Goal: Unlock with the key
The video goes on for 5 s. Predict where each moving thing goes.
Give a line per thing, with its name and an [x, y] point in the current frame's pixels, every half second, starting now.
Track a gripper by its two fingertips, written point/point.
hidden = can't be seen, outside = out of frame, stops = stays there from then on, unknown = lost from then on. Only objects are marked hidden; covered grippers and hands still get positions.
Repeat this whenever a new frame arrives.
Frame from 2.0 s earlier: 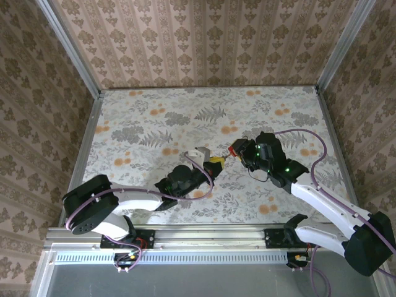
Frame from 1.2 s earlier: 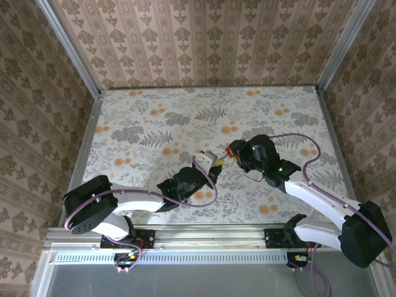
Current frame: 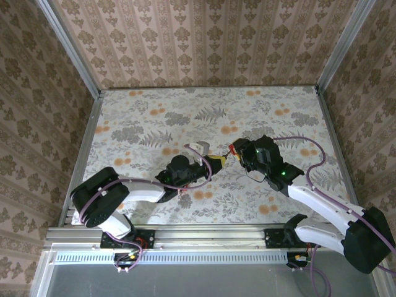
red padlock: [235, 148] [234, 150] [233, 150] [232, 152] [232, 151] [233, 151] [233, 152] [233, 155] [233, 155] [229, 154] [225, 152]
robot's right gripper: [233, 144]/[235, 150] [230, 147]/[233, 153] [230, 148]/[233, 154] [231, 149]/[233, 155] [229, 148]/[232, 154] [231, 148]/[233, 154] [231, 152]/[235, 158] [232, 153]/[234, 159] [232, 154]/[235, 160] [227, 154]/[230, 160] [222, 150]/[226, 155]

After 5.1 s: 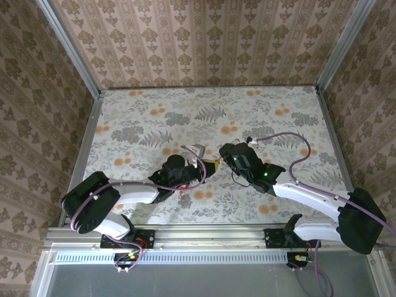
red padlock: [225, 152] hidden hidden [228, 166] [227, 162] [226, 158] [226, 156] hidden hidden hidden hidden
small metal key: [219, 159] [220, 166] [221, 173] [222, 173] [222, 170] [219, 167] [218, 166] [224, 177] hidden [223, 196] [222, 194]
robot's left gripper: [218, 163]/[218, 163] [217, 167]/[217, 167] [218, 177]/[218, 177] [220, 176]/[220, 176] [221, 173]/[221, 173] [218, 170]/[218, 170] [219, 169]/[219, 169] [223, 178]/[223, 178] [225, 188]/[228, 189] [224, 187]/[228, 187] [221, 170]/[227, 172]
robot's right gripper: [222, 150]/[226, 155] [221, 155]/[225, 160] [221, 166]/[226, 170] [223, 165]/[228, 170] [224, 161]/[228, 166] [220, 159]/[225, 163] [220, 157]/[225, 160] [223, 165]/[229, 169] [225, 182]/[231, 186] [225, 180]/[230, 184] [235, 185]/[241, 189]

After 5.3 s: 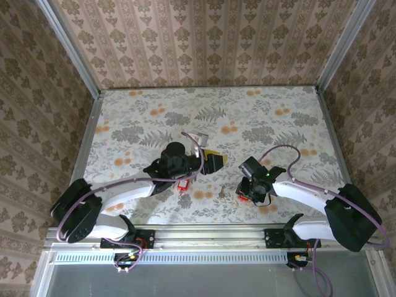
robot's left gripper: [219, 154]/[226, 158] [197, 158]/[208, 164] [177, 168]/[189, 173] [173, 171]/[185, 176] [172, 172]/[185, 177] [171, 172]/[184, 177] [173, 175]/[185, 180] [174, 175]/[186, 180] [173, 176]/[185, 181] stops
robot's right gripper: [241, 193]/[247, 196] [241, 190]/[254, 194] [218, 187]/[226, 187] [215, 197]/[222, 194] [216, 199]/[220, 197] [212, 192]/[213, 192] [215, 183]/[222, 183] [216, 192]/[224, 192] [213, 196]/[222, 191] [214, 200]/[222, 193] [218, 197]/[222, 194]

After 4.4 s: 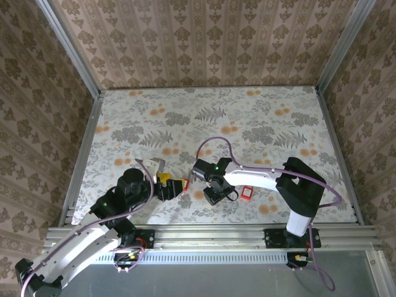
small metal key: hidden hidden hidden [211, 174] [208, 164] [209, 159] [209, 163] [210, 165] [211, 165] [210, 162] [209, 157]
robot's left gripper: [171, 176]/[183, 181] [171, 176]/[183, 181] [174, 176]/[186, 180] [187, 172]/[196, 175] [198, 168]/[203, 166] [206, 168]/[208, 161] [212, 164]/[212, 154] [212, 156]/[211, 152] [213, 156]/[212, 154] [213, 155]/[213, 155] [205, 148]/[205, 148]
robot's right gripper: [214, 200]/[222, 193] [218, 198]/[222, 194] [218, 190]/[218, 189] [218, 167]/[218, 167] [211, 161]/[211, 161] [210, 159]/[211, 159] [210, 163]/[210, 163] [211, 169]/[211, 169] [212, 170]/[212, 170] [213, 171]/[213, 171] [210, 169]/[216, 168]

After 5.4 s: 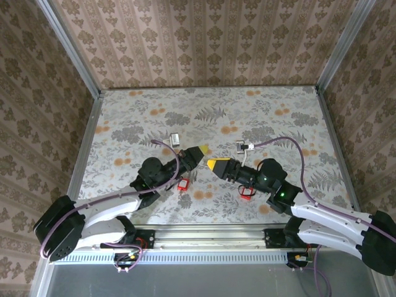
red padlock: [247, 191] [247, 191] [247, 191] [247, 191] [247, 191] [247, 191] [244, 190] [232, 185] [223, 180] stops
small metal key: [208, 153] [208, 154] [209, 155] [223, 160] [247, 166] hidden hidden hidden hidden hidden hidden
robot's left gripper: [207, 148]/[207, 147] [208, 145]/[208, 145] [210, 147]/[210, 147] [209, 149]/[210, 149] [181, 143]/[193, 144] [178, 160]/[198, 162] [177, 167]/[199, 170] [173, 170]/[195, 173] [176, 174]/[197, 177] [205, 175]/[226, 181] [209, 181]/[229, 186]
robot's right gripper: [208, 162]/[211, 161] [207, 161]/[208, 160] [206, 160]/[207, 160] [210, 163]/[210, 163] [245, 172]/[246, 172] [259, 191]/[259, 191] [253, 192]/[254, 192] [243, 188]/[244, 188] [230, 177]/[230, 177] [258, 175]/[258, 175] [262, 183]/[262, 183]

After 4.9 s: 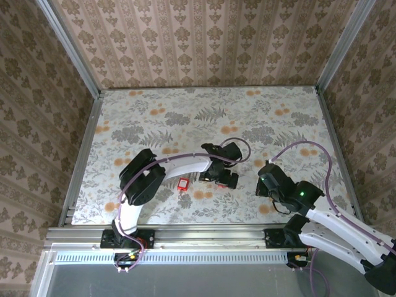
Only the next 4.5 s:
red padlock: [222, 180] [222, 180] [217, 175] [205, 163] [196, 159] [191, 161] stops
small metal key: hidden hidden hidden [238, 176] [224, 173] [204, 168] [200, 169] [198, 170] stops
robot's left gripper: [209, 180]/[230, 185] [212, 180]/[229, 184] [214, 179]/[224, 182] [210, 176]/[217, 175] [192, 154]/[196, 149] [191, 162]/[193, 156] stops
robot's right gripper: [262, 182]/[262, 182] [260, 185]/[261, 185] [259, 186]/[260, 186] [246, 185]/[247, 185] [220, 179]/[221, 178] [205, 173]/[205, 173] [201, 174]/[201, 174] [199, 174]/[199, 174] stops

